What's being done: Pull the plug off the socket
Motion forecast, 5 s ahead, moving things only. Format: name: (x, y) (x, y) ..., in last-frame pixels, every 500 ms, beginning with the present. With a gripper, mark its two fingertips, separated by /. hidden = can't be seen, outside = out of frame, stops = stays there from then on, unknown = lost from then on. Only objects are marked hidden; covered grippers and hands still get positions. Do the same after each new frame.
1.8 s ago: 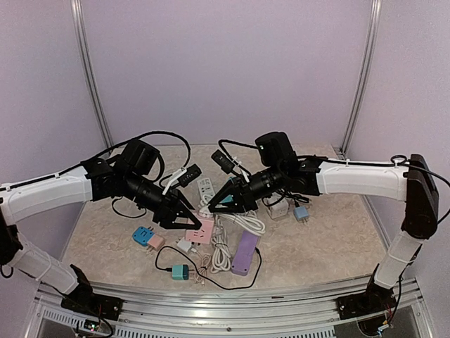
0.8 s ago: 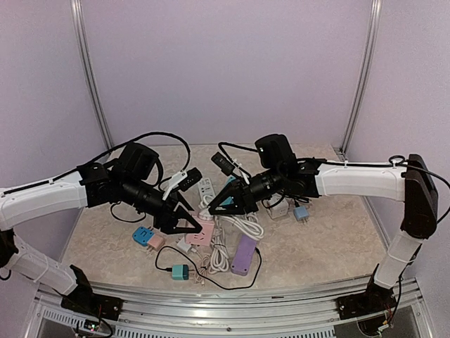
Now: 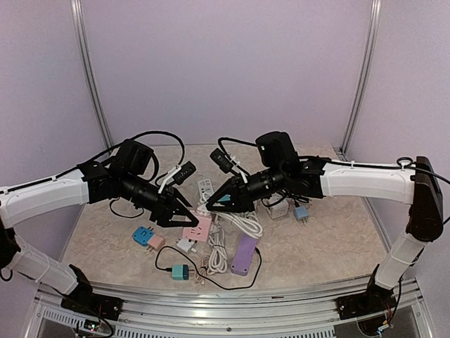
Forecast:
pink cube socket: (198, 227) (201, 229) (200, 226) (199, 224) (199, 223) (199, 222) (196, 219) (194, 217) (193, 216) (192, 214) (187, 213)
white plug of teal power strip: (203, 209) (208, 212) (207, 209) (206, 208) (207, 207) (206, 206) (204, 203) (203, 201) (204, 200) (204, 199) (199, 199)
white plug of white power strip: (214, 229) (217, 231) (216, 229) (215, 228) (215, 227) (215, 226) (213, 223) (211, 221) (210, 221) (208, 221) (202, 220)
robot's left gripper: (195, 213)/(197, 221) (198, 216)/(202, 229) (196, 211)/(199, 221) (195, 209)/(197, 217) (197, 210)/(201, 221) (195, 206)/(198, 218) (191, 207)/(192, 215) (194, 202)/(195, 212) (195, 196)/(196, 207) (194, 198)/(193, 206) (187, 200)/(188, 206)
robot's right gripper: (207, 208)/(208, 205) (213, 209)/(213, 207) (211, 208)/(211, 205) (208, 206)/(209, 203) (212, 205)/(213, 203) (211, 204)/(211, 202) (205, 205)/(206, 202) (210, 197)/(211, 195) (214, 195)/(214, 193) (211, 201)/(212, 198) (224, 191)/(230, 176)

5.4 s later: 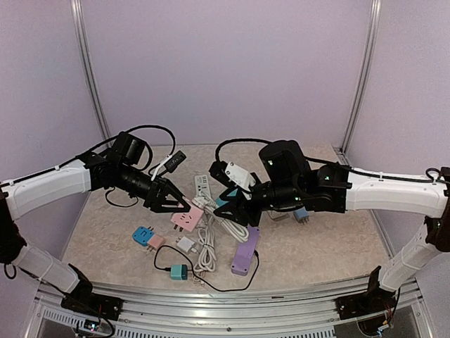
pink cube socket: (187, 215) (187, 216) (186, 217) (187, 217) (190, 219) (195, 224) (194, 219) (193, 215) (200, 221) (196, 214) (194, 212)
white plug of teal power strip: (200, 201) (200, 202) (199, 203) (200, 203) (202, 206) (207, 209) (206, 205) (206, 200) (213, 205) (209, 200) (207, 197)
white plug of white power strip: (202, 223) (202, 223) (202, 223) (202, 223) (205, 226) (209, 230) (209, 226) (209, 222) (215, 228) (211, 222) (210, 219)
robot's left gripper: (188, 202)/(189, 208) (188, 203)/(189, 208) (188, 203)/(189, 209) (188, 203)/(189, 209) (191, 206)/(192, 211) (197, 212)/(198, 218) (195, 205)/(196, 209) (195, 203)/(194, 206) (202, 209)/(203, 215) (198, 202)/(198, 208) (196, 200)/(195, 202)
robot's right gripper: (215, 213)/(221, 199) (208, 211)/(213, 200) (208, 209)/(211, 202) (208, 208)/(210, 203) (211, 209)/(213, 204) (218, 212)/(219, 207) (215, 208)/(217, 204) (214, 205)/(216, 201) (221, 209)/(223, 205) (218, 206)/(220, 202) (215, 202)/(218, 197)

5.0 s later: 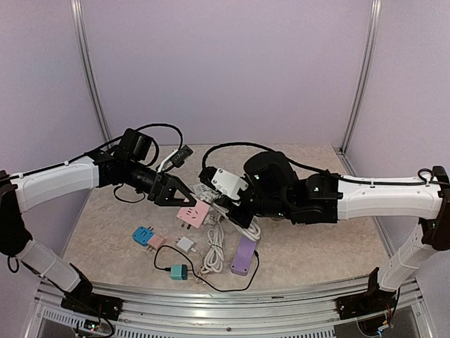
pink cube socket: (193, 212) (202, 218) (198, 211) (195, 211) (188, 203) (179, 191) (175, 186) (175, 186) (178, 190) (182, 195) (183, 197)
white plug of teal power strip: (207, 196) (216, 200) (213, 194) (211, 192) (221, 180) (241, 172) (248, 178) (251, 186) (252, 189) hidden hidden
white plug of white power strip: (210, 219) (217, 225) (213, 218) (211, 217) (204, 210) (196, 196) (192, 190) (192, 190) (195, 194) (199, 200) (200, 201)
white power strip: (205, 196) (207, 196) (207, 196) (206, 196) (205, 194) (199, 187) (193, 182) (191, 181) stops
robot's left gripper: (196, 199)/(195, 202) (203, 204)/(203, 211) (199, 198)/(199, 204) (195, 199)/(197, 202) (185, 191)/(187, 193) (173, 176)/(174, 177) (173, 175)/(174, 176) (173, 175)/(174, 176) (176, 178)/(177, 178) (183, 186)/(182, 186) (183, 186)/(183, 187)
robot's right gripper: (216, 202)/(218, 197) (223, 203)/(225, 199) (221, 200)/(223, 196) (218, 199)/(220, 195) (229, 183)/(232, 179) (255, 167)/(258, 165) (253, 185)/(256, 183) (252, 188)/(264, 184) (243, 176)/(254, 167) (203, 198)/(214, 181) (201, 213)/(210, 197)

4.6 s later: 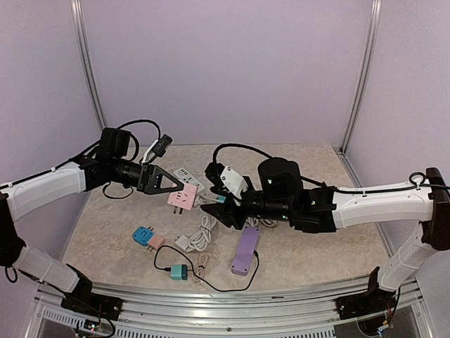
robot's right gripper: (202, 208)/(211, 191) (201, 213)/(210, 197) (198, 209)/(203, 200) (199, 211)/(202, 204) (199, 214)/(202, 207) (201, 213)/(203, 206) (199, 206)/(202, 199) (196, 208)/(200, 202) (198, 216)/(199, 210) (197, 212)/(199, 205) (196, 209)/(199, 202)

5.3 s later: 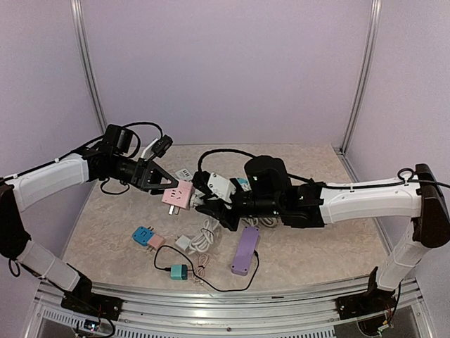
pink cube socket: (177, 194) (176, 191) (175, 187) (173, 183) (165, 175) (162, 173) (162, 174) (158, 194) (154, 199) (151, 203) (149, 206)
white plug of white power strip: (196, 201) (196, 202) (195, 204) (200, 200) (208, 200) (189, 227) stops
robot's left gripper: (180, 188)/(176, 184) (179, 188)/(177, 184) (173, 179)/(172, 174) (172, 177)/(173, 174) (156, 166)/(163, 164) (156, 168)/(163, 165) (156, 168)/(163, 166) (152, 189)/(163, 186) (142, 197)/(155, 196) (141, 198)/(156, 198) (138, 196)/(160, 195)
robot's right gripper: (197, 209)/(199, 203) (197, 210)/(199, 203) (200, 212)/(203, 206) (204, 209)/(207, 202) (215, 209)/(219, 205) (204, 220)/(215, 209) (214, 215)/(232, 199) (247, 188)/(271, 175) (273, 181)/(300, 172) stops

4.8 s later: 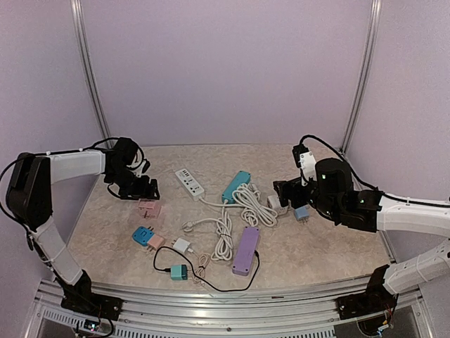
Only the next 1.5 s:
robot's left gripper: (139, 198)/(159, 198) (138, 176)/(160, 172) (87, 170)/(105, 160) (83, 175)/(105, 169)
robot's right gripper: (274, 183)/(301, 175) (276, 173)/(302, 166) (325, 161)/(347, 164) (343, 176)/(367, 178)

